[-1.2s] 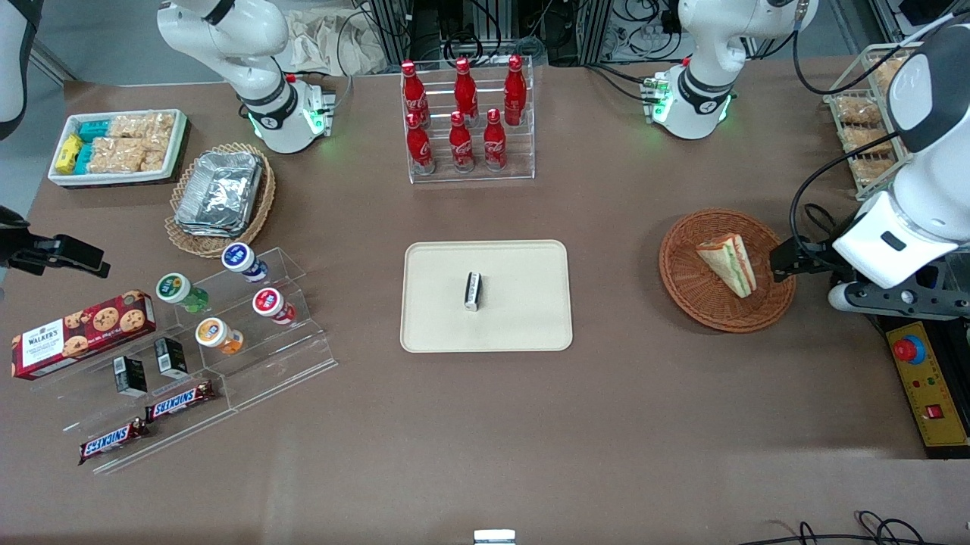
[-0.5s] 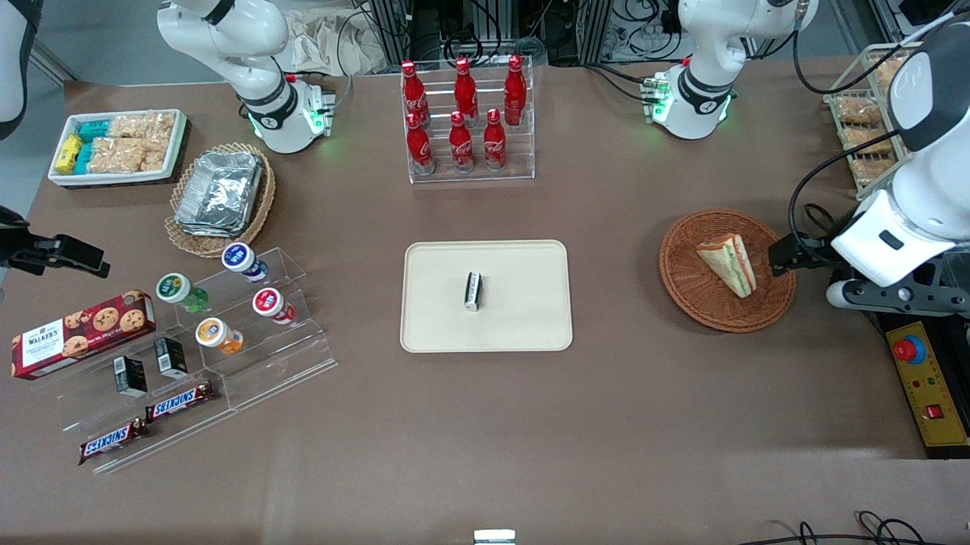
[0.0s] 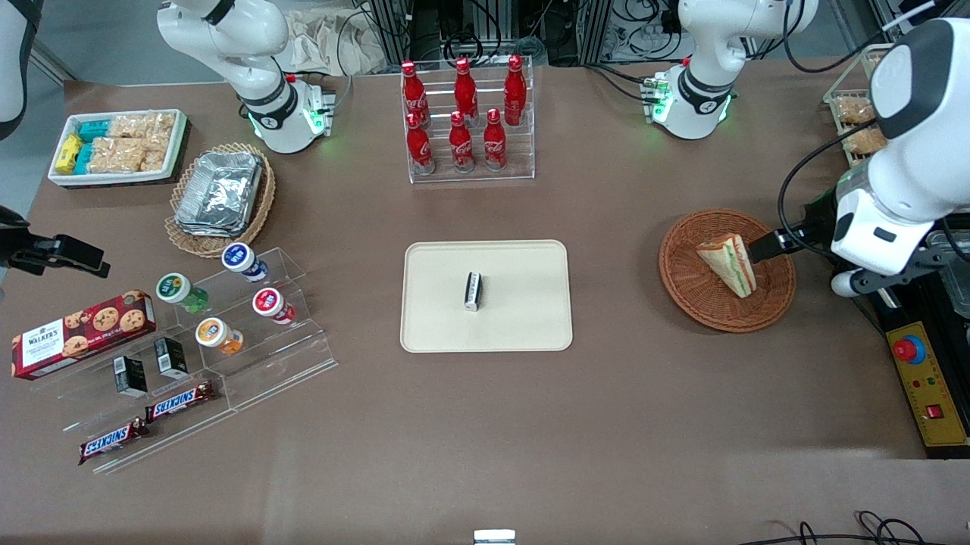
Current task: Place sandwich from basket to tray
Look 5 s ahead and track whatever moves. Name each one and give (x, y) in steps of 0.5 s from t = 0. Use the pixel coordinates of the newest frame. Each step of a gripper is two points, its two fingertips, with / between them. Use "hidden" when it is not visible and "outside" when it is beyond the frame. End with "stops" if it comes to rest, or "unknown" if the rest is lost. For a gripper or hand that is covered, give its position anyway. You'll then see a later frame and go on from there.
wrapped triangular sandwich: (729, 263) (729, 263) (729, 263) (729, 263) (729, 263) (729, 263) (729, 263) (729, 263) (729, 263) (719, 261) (685, 269)
gripper: (755, 260)/(805, 243) (725, 238)/(766, 217) (714, 248)/(750, 229) (738, 257)/(766, 234) (736, 264)/(762, 239) (742, 261)/(767, 236) (727, 265)/(752, 240) (723, 272)/(749, 249) (724, 271)/(738, 259) (721, 267)/(732, 259) (676, 253)/(686, 251)

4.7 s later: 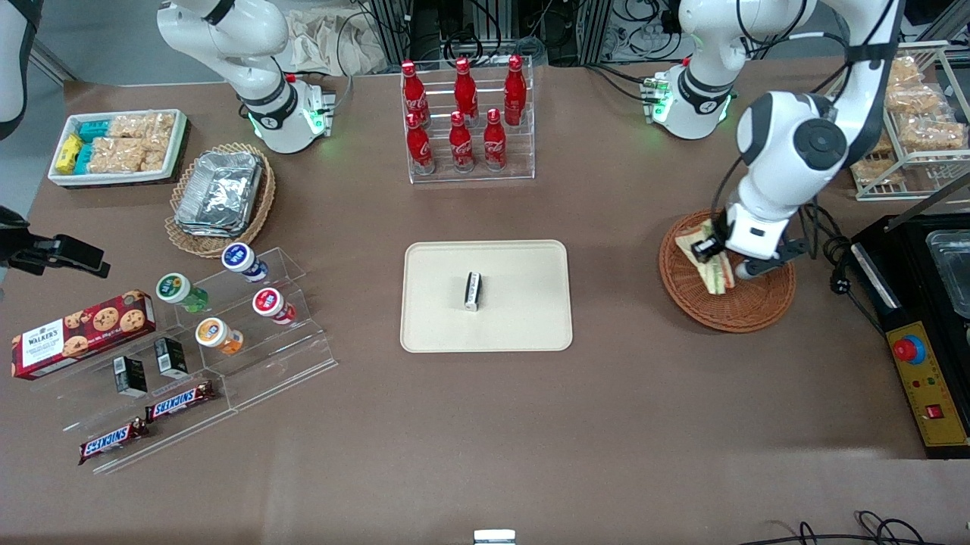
wrapped triangular sandwich: (708, 259) (665, 279) (603, 294) (562, 301) (554, 303) (547, 305) stops
gripper: (704, 262)/(712, 258) (661, 254)/(672, 252) (580, 283)/(591, 284) (547, 301)/(557, 302) (540, 306)/(552, 306) (527, 310)/(565, 309) (557, 316)/(602, 311) (648, 315)/(706, 315) (771, 308)/(836, 307) (790, 291)/(850, 287) (781, 261)/(843, 256)

